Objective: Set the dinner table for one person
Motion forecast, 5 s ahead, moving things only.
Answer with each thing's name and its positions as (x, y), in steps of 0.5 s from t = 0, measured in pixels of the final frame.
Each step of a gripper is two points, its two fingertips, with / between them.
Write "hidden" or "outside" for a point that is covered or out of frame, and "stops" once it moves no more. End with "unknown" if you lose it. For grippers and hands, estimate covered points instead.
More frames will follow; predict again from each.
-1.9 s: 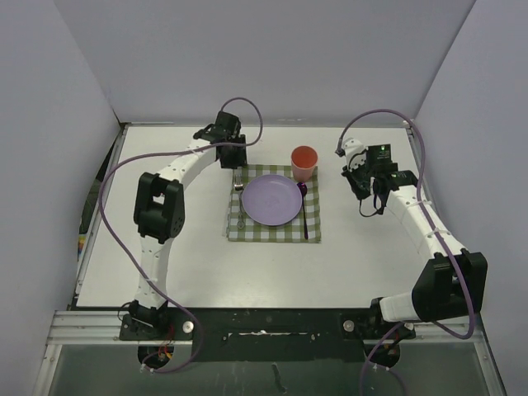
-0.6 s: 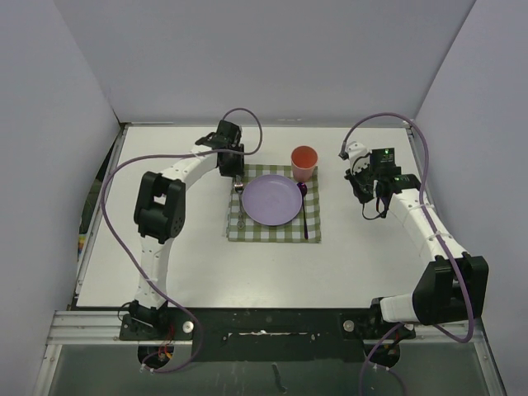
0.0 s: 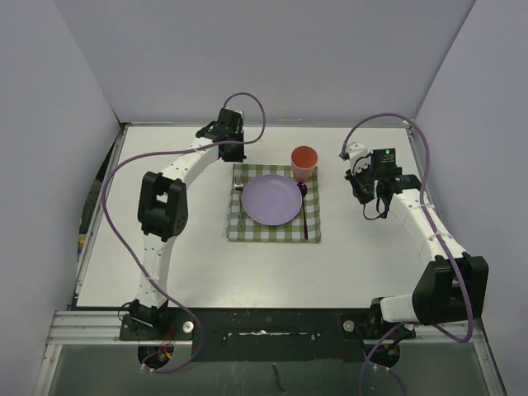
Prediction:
robot's left gripper: (241, 160)/(242, 160) (241, 167)/(242, 167) (240, 178)/(241, 178) (240, 178)/(241, 178) (241, 176)/(244, 176) (236, 165)/(243, 165) (194, 187)/(208, 188) (182, 204)/(197, 204) (178, 215)/(193, 215) (178, 213)/(193, 213) (181, 207)/(196, 207)
robot's right gripper: (355, 194)/(357, 193) (356, 194)/(358, 193) (356, 195)/(357, 194) (355, 196)/(357, 195) (354, 196)/(356, 195) (356, 195)/(357, 194) (375, 178)/(377, 177) (408, 171)/(410, 171) (393, 192)/(411, 187) (392, 205)/(412, 198) (395, 195)/(414, 189)

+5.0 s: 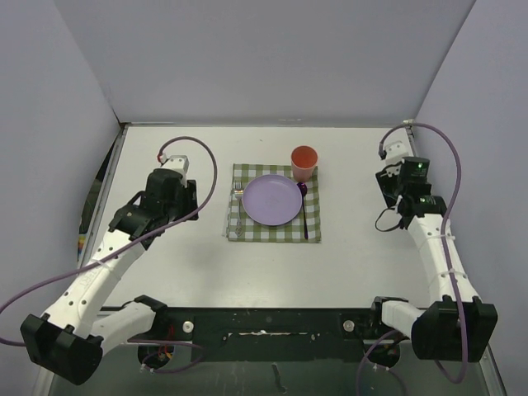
robot's left gripper: (180, 206)/(196, 207) (183, 190)/(198, 191) (192, 183)/(205, 183) (174, 184)/(196, 184) (168, 196)/(199, 200) (167, 200)/(197, 206) (163, 207)/(191, 211) (164, 202)/(191, 205) stops
robot's right gripper: (395, 193)/(414, 186) (389, 170)/(405, 165) (385, 180)/(390, 179) (383, 168)/(386, 168) (387, 181)/(390, 181) (360, 195)/(365, 194) (355, 196)/(358, 195) (354, 196)/(357, 195) (356, 209)/(359, 208) (353, 205)/(368, 204) (347, 206)/(376, 204)

